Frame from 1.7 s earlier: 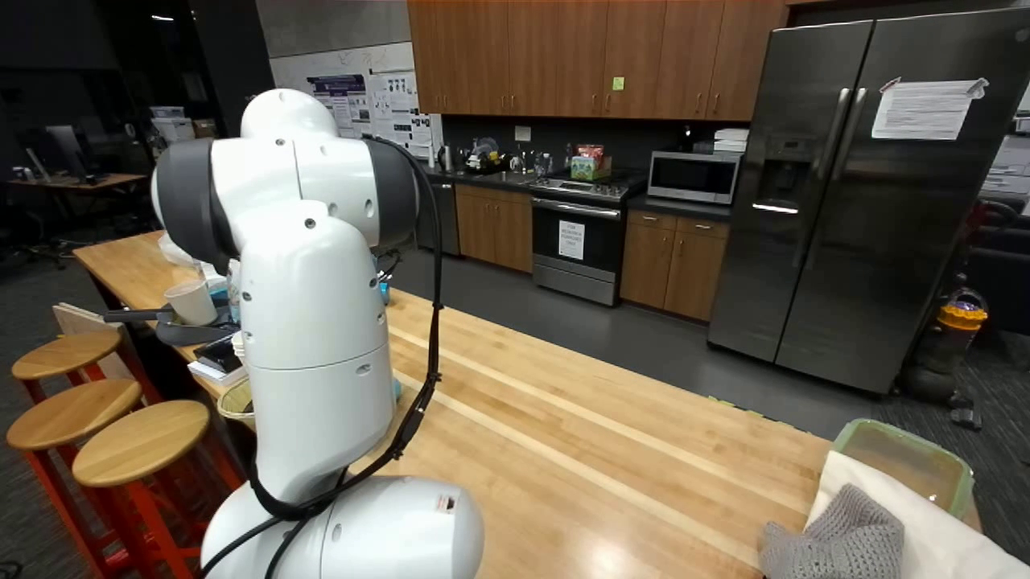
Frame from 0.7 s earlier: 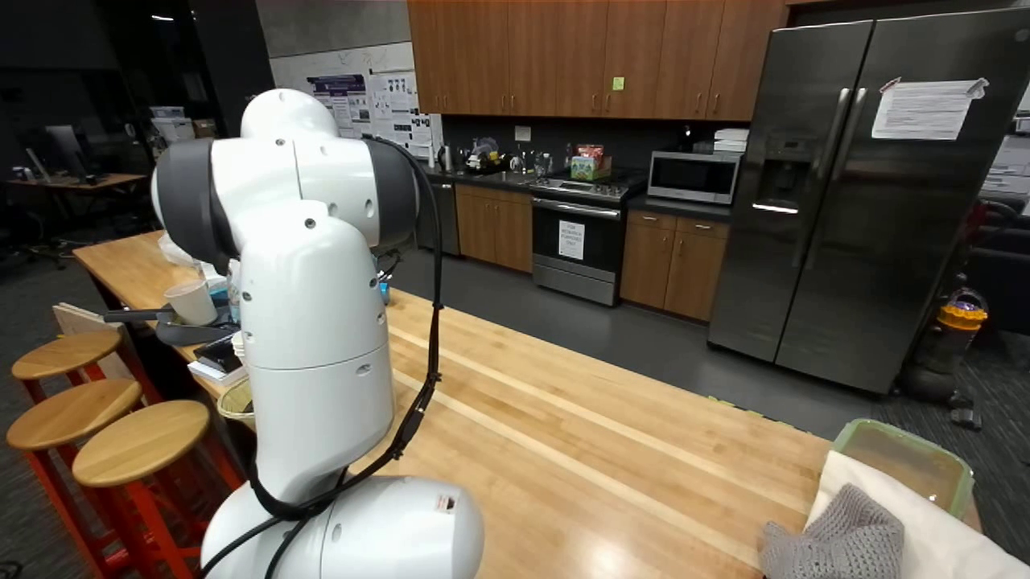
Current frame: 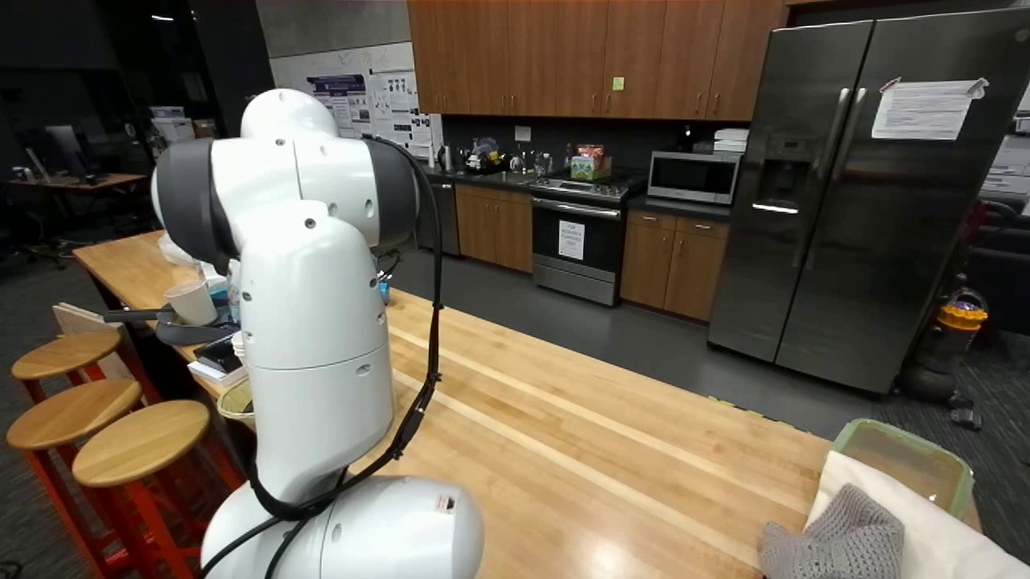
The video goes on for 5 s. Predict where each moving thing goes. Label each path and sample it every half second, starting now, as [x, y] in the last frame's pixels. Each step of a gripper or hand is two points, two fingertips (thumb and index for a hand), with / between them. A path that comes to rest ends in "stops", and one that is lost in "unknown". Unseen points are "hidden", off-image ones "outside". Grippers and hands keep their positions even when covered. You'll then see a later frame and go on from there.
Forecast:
gripper: [375, 328]/[339, 345] [375, 328]/[339, 346] [375, 330]/[339, 347] [374, 347]/[339, 363] [372, 358]/[342, 372] [371, 364]/[352, 372] [375, 358]/[346, 371] [370, 352]/[336, 368] [367, 352]/[333, 368] [361, 351]/[327, 366] [357, 360]/[324, 374]

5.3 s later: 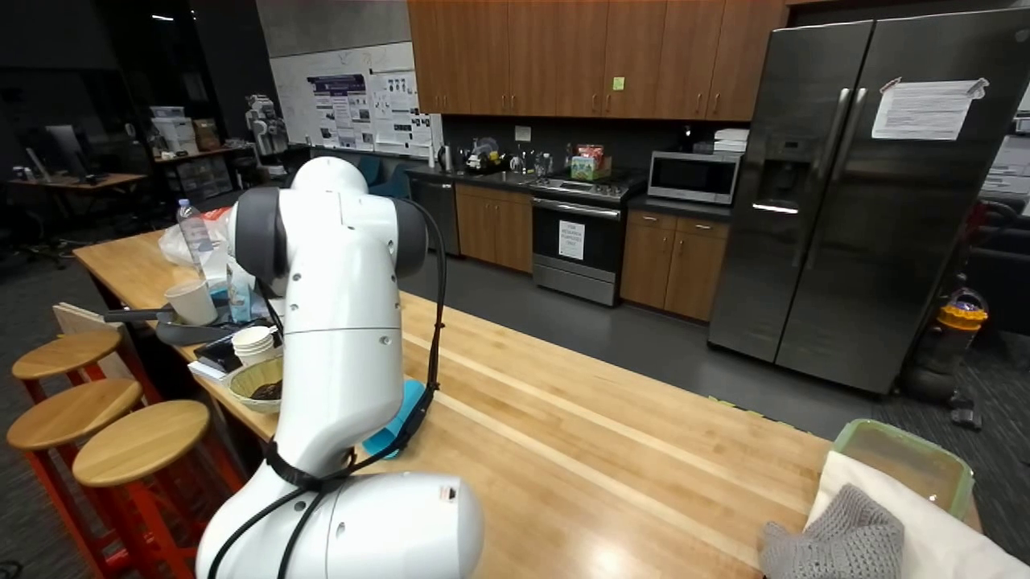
wicker basket with utensils: [280, 381] [292, 388] [298, 388] [308, 386] [325, 381] hidden hidden [366, 362] [381, 365] [387, 383] [391, 391]
stack of blue cups: [393, 418] [393, 418] [393, 418] [393, 418] [393, 418] [394, 418] [399, 419] [406, 420] [418, 423] [430, 427] [443, 431]
stack of blue cups: hidden hidden hidden hidden hidden hidden hidden hidden hidden [396, 433] [364, 458]
gripper: [354, 366]/[330, 375] [347, 365]/[338, 368] [347, 361]/[342, 363] [354, 352]/[350, 354] [363, 340]/[361, 341] [374, 342]/[372, 342] [389, 340]/[386, 340] [417, 337]/[415, 337] [433, 347]/[431, 347] [443, 377]/[441, 377] [448, 387]/[446, 387]

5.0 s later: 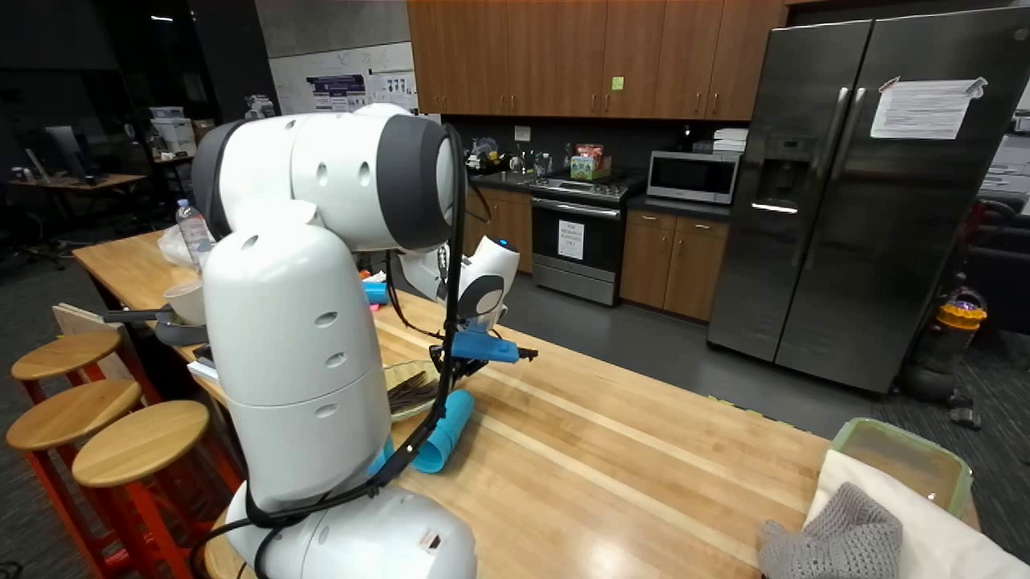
stack of blue cups: [364, 458] hidden [274, 556] [271, 560] [270, 560] [270, 560] [270, 560] [270, 560] [270, 560] hidden hidden
gripper: [448, 387]/[446, 387] [456, 393]/[444, 392] [456, 394]/[444, 392] [457, 391]/[430, 389] [460, 391]/[432, 389] [460, 391]/[432, 389] [461, 385]/[431, 382] [508, 353]/[471, 344] [544, 378]/[503, 376] stops

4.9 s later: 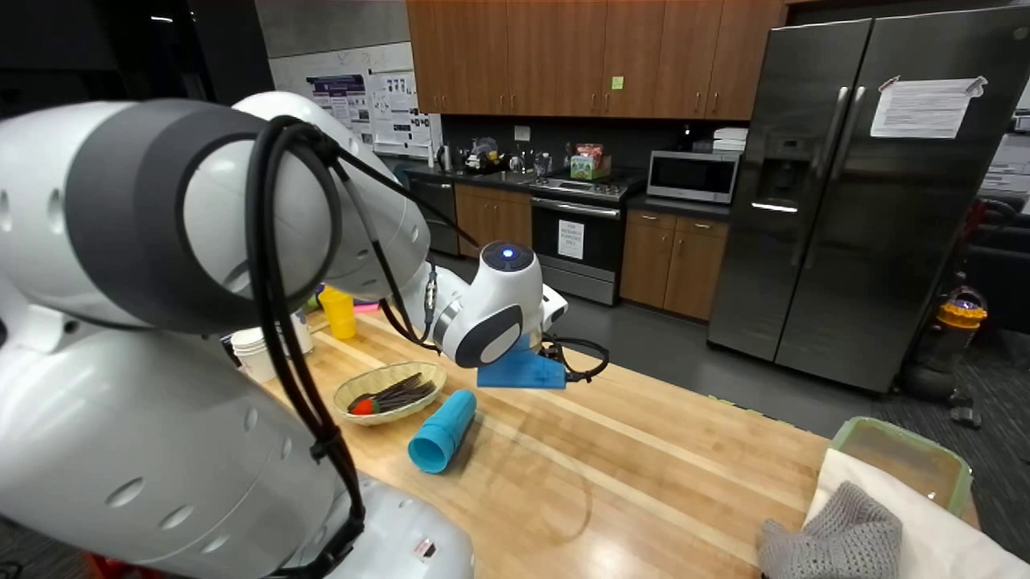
stack of blue cups: [441, 431] [441, 431] [441, 431] [440, 431] [428, 420] [409, 402] stops
human hand: outside outside outside outside [395, 415]/[403, 421] [383, 380]/[389, 368] outside outside outside outside outside

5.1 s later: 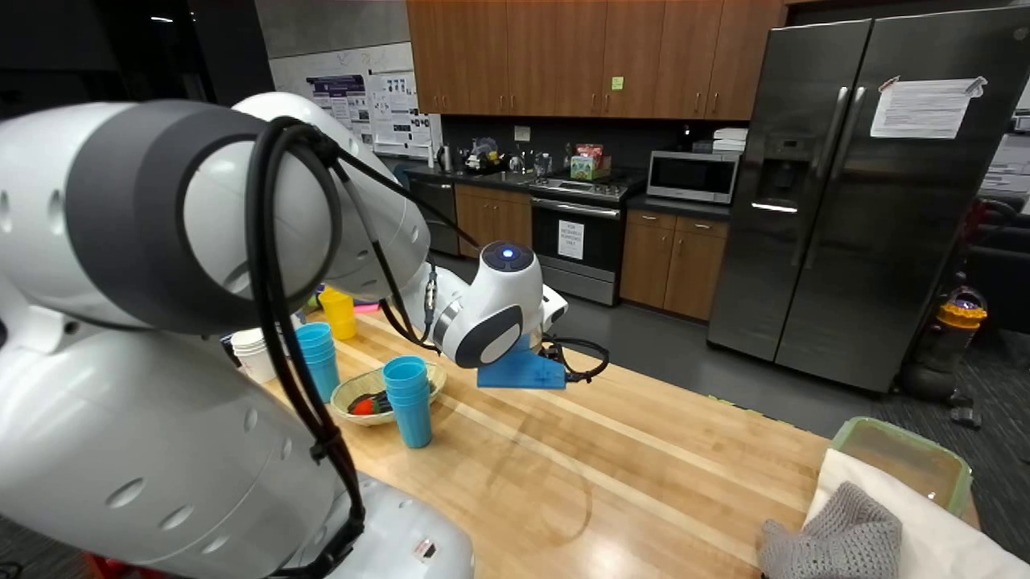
gripper: [546, 379]/[503, 377] [546, 379]/[503, 377] [546, 379]/[503, 377] [546, 379]/[503, 377] [547, 374]/[504, 373] [543, 343]/[498, 347] [530, 296]/[480, 309] [481, 240]/[435, 262] [446, 240]/[405, 265] [435, 241]/[395, 266] [450, 279]/[412, 303]

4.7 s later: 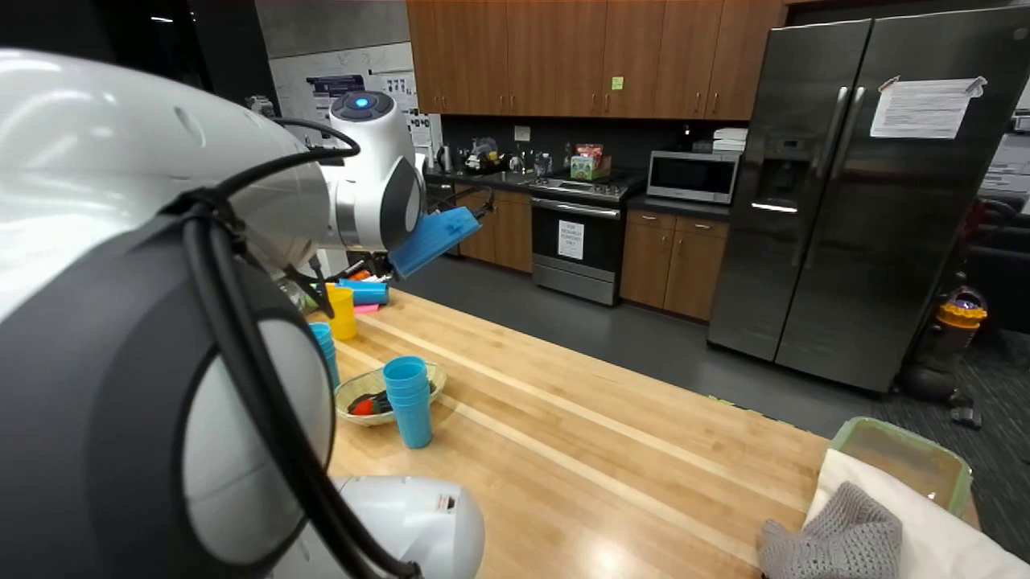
gripper: [438, 253]/[399, 278] [460, 292]/[421, 314] [478, 287]/[434, 307] [445, 287]/[400, 305] [448, 297]/[404, 315] [449, 297]/[404, 315] [465, 294]/[422, 312] [495, 288]/[455, 306] [474, 301]/[437, 319] [460, 293]/[424, 310] [439, 284]/[406, 300]

